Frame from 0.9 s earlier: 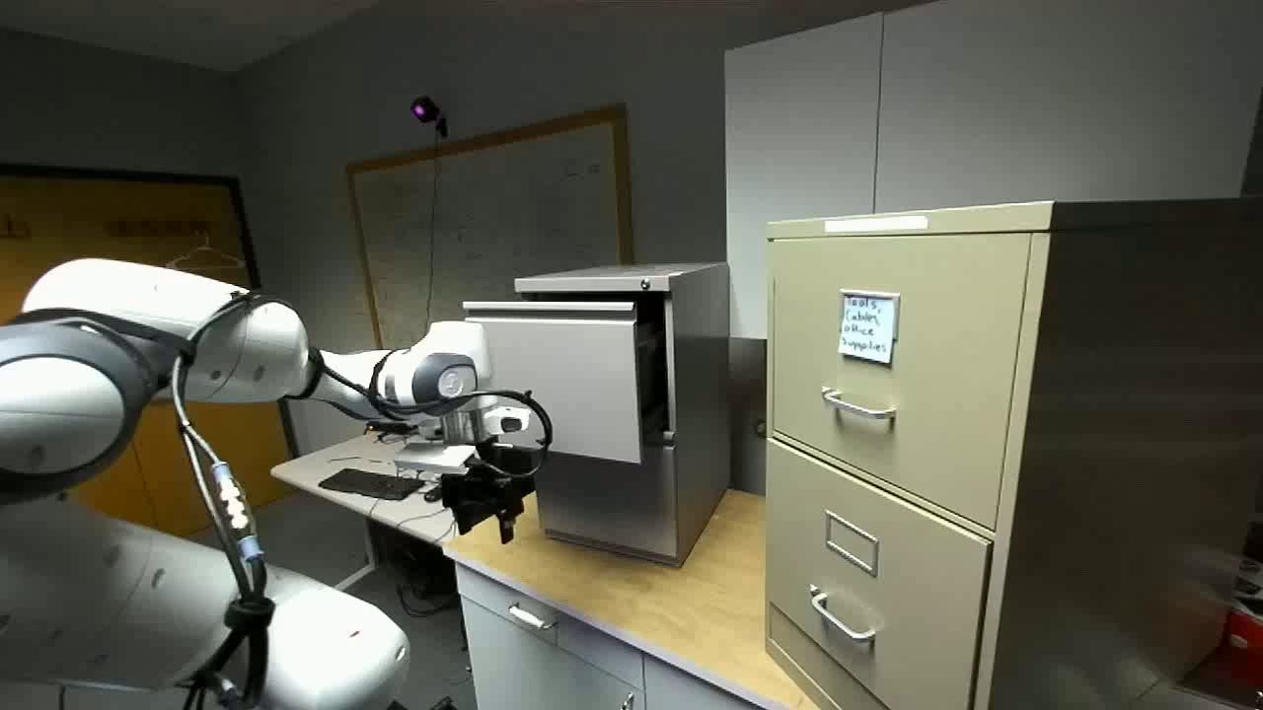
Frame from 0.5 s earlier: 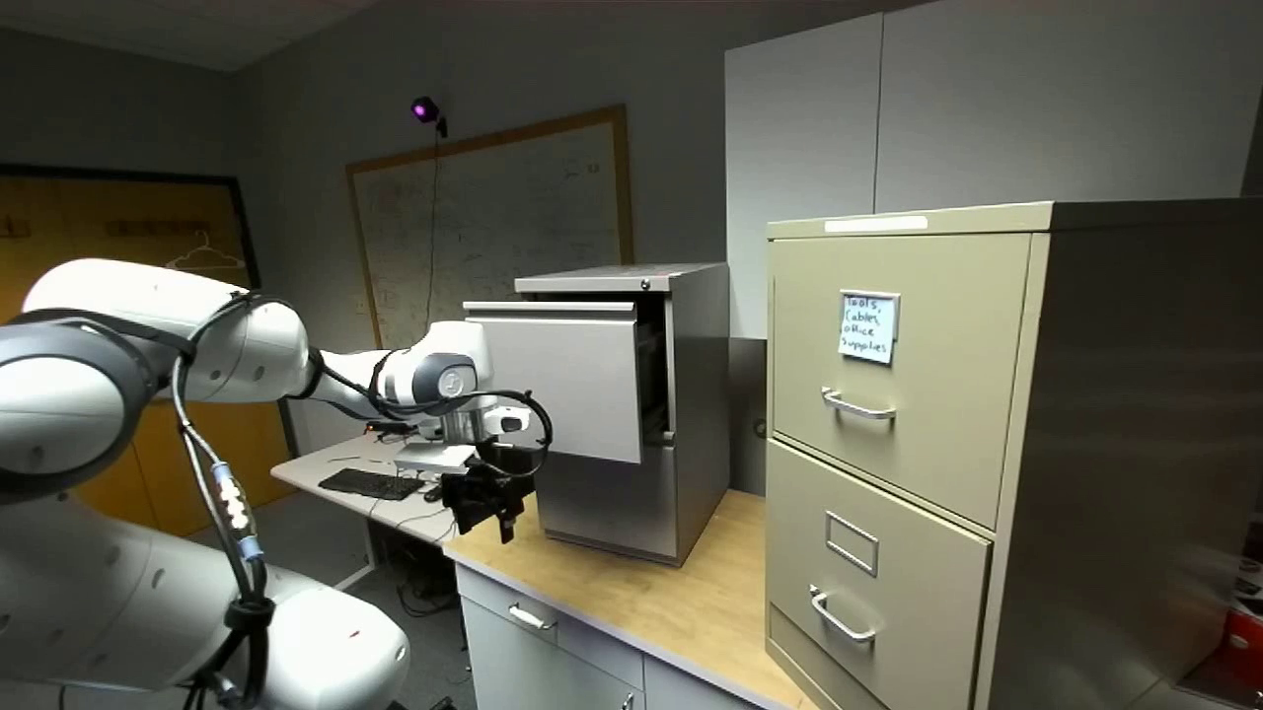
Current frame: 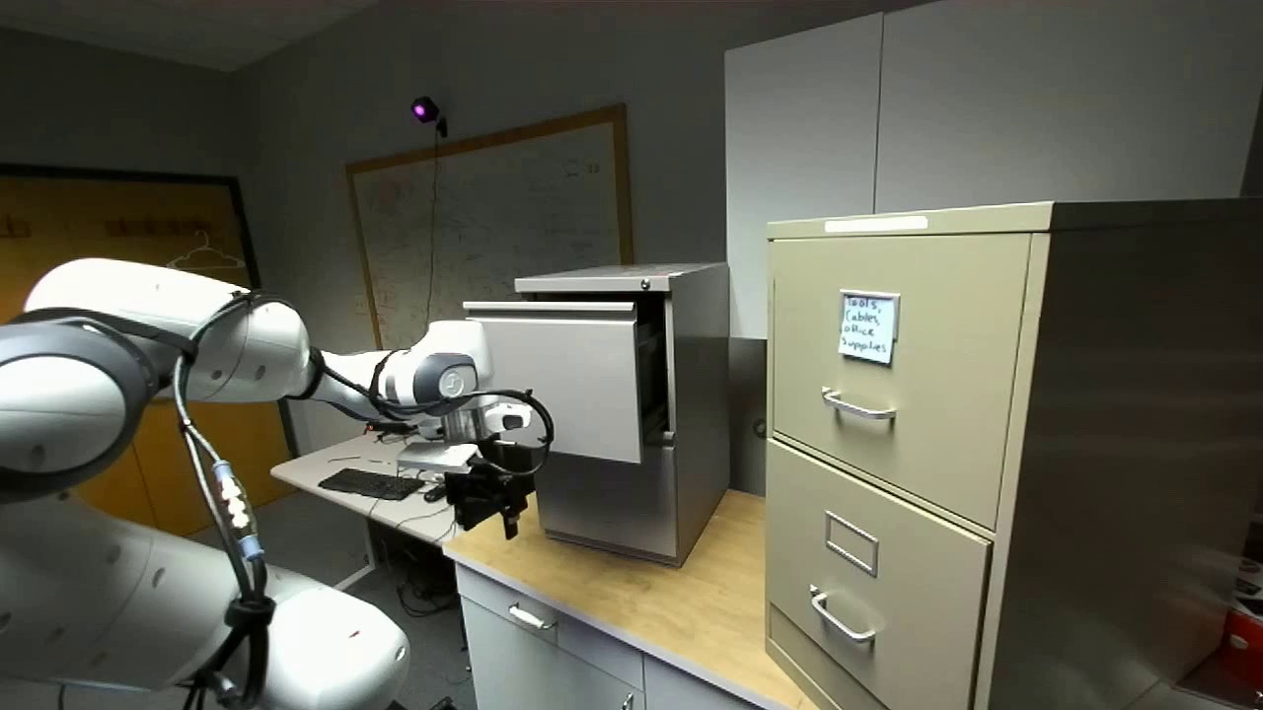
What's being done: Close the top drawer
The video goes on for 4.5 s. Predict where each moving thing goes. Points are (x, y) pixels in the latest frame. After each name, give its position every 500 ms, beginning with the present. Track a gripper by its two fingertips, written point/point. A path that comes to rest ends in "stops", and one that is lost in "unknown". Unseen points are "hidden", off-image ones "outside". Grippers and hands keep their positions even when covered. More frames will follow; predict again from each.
gray cabinet drawer: (566, 379) (566, 379) (566, 379) (566, 379) (566, 379) (566, 379) (571, 376) (583, 369) (591, 365) (596, 363)
gripper: (512, 534)/(473, 527) (526, 482)/(495, 476) (527, 412)/(505, 413) (513, 354)/(507, 355) (494, 328)/(494, 328) (488, 322)/(488, 322) (489, 310)/(489, 311) (510, 306)/(510, 306) (534, 304)/(534, 304) unknown

